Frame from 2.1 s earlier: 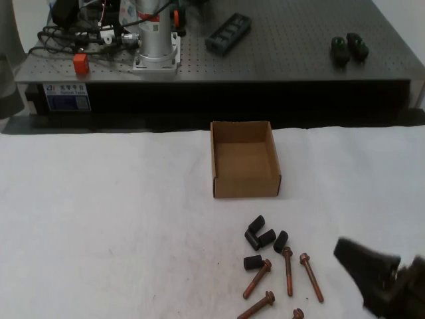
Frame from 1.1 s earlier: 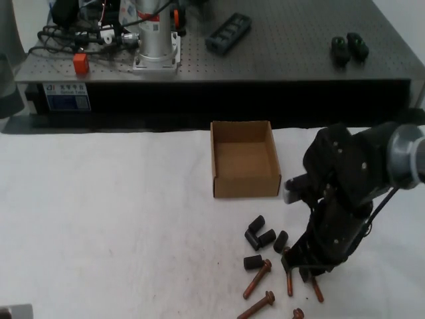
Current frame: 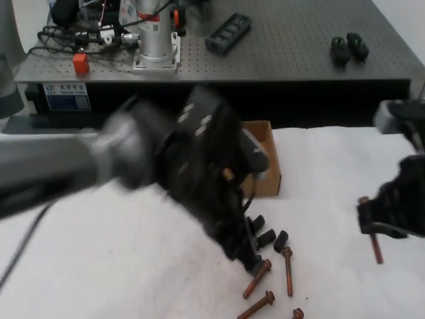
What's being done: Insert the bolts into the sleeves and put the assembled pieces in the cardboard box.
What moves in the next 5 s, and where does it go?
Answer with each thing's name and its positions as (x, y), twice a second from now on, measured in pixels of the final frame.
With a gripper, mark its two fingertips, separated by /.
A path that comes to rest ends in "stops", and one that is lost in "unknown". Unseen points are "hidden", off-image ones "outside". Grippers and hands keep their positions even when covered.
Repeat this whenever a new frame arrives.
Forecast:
copper bolt: (371, 229) (392, 237) (396, 239) (346, 167) (294, 112) (270, 116) (253, 131) (251, 143) (258, 153) (264, 160) (264, 160)
copper bolt: (288, 270) (288, 270) (288, 270) (288, 270) (288, 270) (288, 270) (288, 270) (288, 270) (288, 270) (289, 271) (304, 266)
black sleeve: (253, 263) (253, 263) (253, 263) (247, 208) (254, 168) (257, 156) (250, 138) (251, 138) (258, 149) (264, 156) (264, 156)
left gripper: (248, 251)/(259, 271) (243, 255)/(259, 276) (246, 257)/(256, 274) (249, 203)/(253, 217) (260, 164)/(263, 179) (264, 152)/(267, 166) (258, 134)/(260, 146) (255, 134)/(259, 142) (254, 146)/(262, 148) (236, 131)/(255, 130) (234, 84)/(251, 87)
right gripper: (363, 227)/(369, 217) (382, 236)/(388, 224) (386, 237)/(392, 226) (338, 166)/(344, 154) (286, 110)/(291, 97) (274, 117)/(279, 103) (279, 141)/(285, 126) (299, 183)/(306, 170) (327, 239)/(338, 227) (299, 253)/(314, 249) (300, 268)/(309, 266)

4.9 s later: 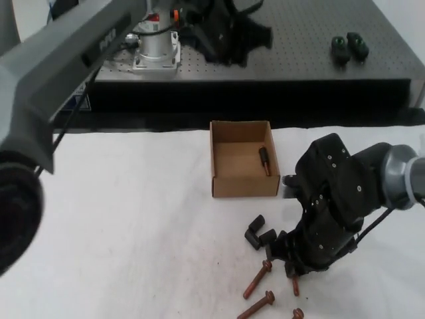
copper bolt: (293, 271) (351, 248) (366, 257) (381, 267) (382, 220) (361, 89) (334, 65) (311, 69) (305, 83) (289, 103) (273, 85)
black sleeve: (281, 241) (281, 241) (281, 241) (280, 241) (282, 219) (285, 165) (292, 147) (298, 139) (297, 138) (288, 114) (275, 74)
left gripper: (226, 62)/(243, 64) (267, 171)/(282, 179) (270, 200)/(283, 206) (273, 228)/(284, 232) (279, 219)/(287, 224) (290, 156)/(295, 166) (299, 134)/(302, 145) (306, 125)/(309, 137) (305, 124)/(309, 135) (297, 102)/(300, 112) (279, 71)/(284, 80)
right gripper: (289, 274)/(298, 271) (345, 247)/(355, 243) (360, 256)/(369, 252) (375, 265)/(384, 261) (376, 220)/(384, 213) (354, 92)/(361, 81) (327, 67)/(334, 54) (305, 71)/(311, 56) (300, 83)/(305, 67) (307, 102)/(312, 86) (360, 140)/(365, 124)

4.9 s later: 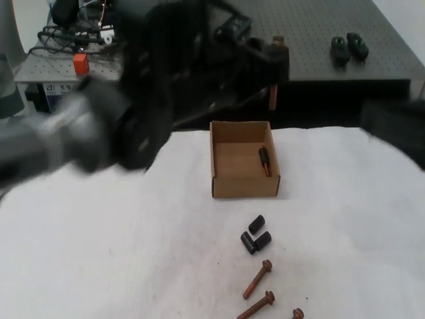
copper bolt: (276, 72) (265, 133) (258, 169) (258, 169) (258, 169) hidden (258, 169) hidden hidden hidden (258, 169)
copper bolt: (258, 278) (258, 278) (258, 278) (258, 278) (258, 278) (258, 278) (258, 278) (258, 278) (254, 274) (259, 212) (273, 130)
black sleeve: (278, 61) (265, 127) (258, 166) (258, 166) (258, 166) hidden (258, 166) hidden hidden hidden (258, 166)
black sleeve: (248, 243) (248, 243) (248, 243) (248, 243) (248, 243) (248, 244) (265, 219) (347, 216) (365, 223) (331, 231) (276, 215)
left gripper: (283, 57)/(286, 68) (266, 126)/(273, 131) (252, 165)/(268, 169) (215, 153)/(234, 160) (170, 210)/(186, 216) (146, 259)/(159, 264) (170, 268)/(182, 273) (236, 269)/(249, 277) (251, 269)/(260, 276) (261, 204)/(265, 212) (280, 109)/(281, 120)
right gripper: (362, 123)/(367, 106) (350, 207)/(359, 194) (324, 276)/(337, 266) (315, 265)/(331, 260) (278, 234)/(296, 227) (245, 247)/(262, 235) (260, 226)/(271, 220) (340, 220)/(351, 217) (357, 227)/(368, 224) (324, 237)/(331, 230) (268, 223)/(271, 210)

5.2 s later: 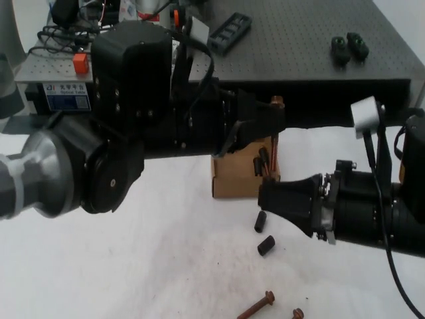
copper bolt: (275, 136) (274, 132) (286, 112) (306, 75) (288, 75) (261, 130) hidden hidden hidden hidden (248, 164)
copper bolt: (256, 306) (256, 306) (256, 306) (256, 306) (256, 306) (256, 306) (256, 306) (256, 306) (256, 303) (202, 279) (153, 274)
black sleeve: (268, 193) (271, 179) (278, 150) (302, 106) (289, 67) (261, 124) hidden hidden hidden hidden (246, 159)
left gripper: (283, 112)/(284, 122) (281, 109)/(282, 120) (286, 105)/(290, 117) (283, 116)/(289, 127) (264, 168)/(270, 177) (254, 215)/(259, 224) (254, 253)/(261, 263) (254, 291)/(263, 302) (254, 302)/(260, 311) (199, 277)/(206, 283) (149, 272)/(157, 277)
right gripper: (260, 201)/(262, 188) (262, 186)/(266, 173) (269, 157)/(273, 144) (291, 112)/(296, 100) (280, 74)/(286, 64) (258, 122)/(269, 120) (266, 95)/(282, 94) (275, 68)/(295, 69) (284, 57)/(306, 58) (281, 167)/(301, 165) (250, 225)/(270, 223)

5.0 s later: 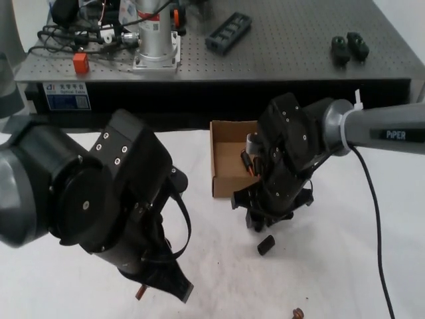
copper bolt: (153, 274) (167, 256) (232, 166) (264, 125) (266, 127) (267, 126) (279, 93) (272, 63) (260, 111) (243, 158) (220, 173)
black sleeve: (260, 221) (267, 207) (287, 166) (272, 240) (266, 200) (265, 175) (279, 132) (272, 65) (259, 105) (242, 153) (219, 169)
left gripper: (149, 272)/(157, 277) (166, 252)/(174, 259) (241, 153)/(244, 166) (271, 101)/(274, 112) (274, 105)/(277, 116) (274, 104)/(277, 115) (271, 107)/(278, 121) (264, 158)/(271, 169) (257, 241)/(262, 259) (260, 300)/(268, 318) (279, 316)/(296, 318)
right gripper: (250, 225)/(270, 223) (261, 211)/(271, 208) (280, 168)/(287, 159) (267, 246)/(268, 230) (259, 207)/(261, 190) (258, 181)/(261, 165) (271, 139)/(274, 124) (264, 69)/(270, 57) (252, 110)/(262, 104) (265, 124)/(279, 121) (316, 53)/(335, 52)

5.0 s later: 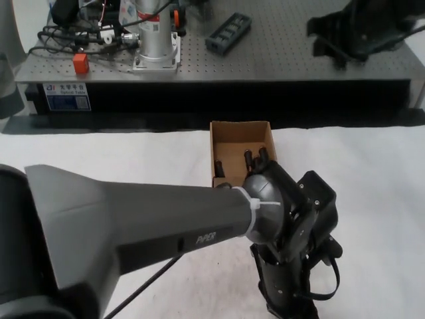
copper bolt: (220, 173) (224, 173) (228, 171) stops
copper bolt: hidden hidden (175, 259) (151, 247) (150, 251) (150, 251) (150, 251) (153, 254) (153, 254) (188, 241) (222, 227)
black sleeve: (219, 169) (223, 169) (228, 168) stops
black sleeve: hidden hidden (266, 245) (266, 245) (264, 246) (264, 249) (276, 252) (276, 270) (280, 272) (280, 215) (279, 157)
left gripper: (279, 316)/(296, 318) (262, 306)/(270, 308) (171, 258)/(180, 262) (146, 248)/(156, 252) (145, 252)/(155, 256) (145, 252)/(155, 256) (145, 252)/(155, 256) (147, 255)/(157, 259) (147, 255)/(157, 259) (189, 233)/(196, 241) (230, 210)/(234, 222)
right gripper: (316, 53)/(335, 52) (325, 91)/(344, 90) (280, 180)/(303, 176) (258, 242)/(282, 242) (255, 249)/(275, 249) (257, 256)/(275, 252) (276, 261)/(288, 247) (268, 257)/(293, 244) (272, 279)/(292, 276) (275, 220)/(283, 216) (273, 161)/(280, 150)

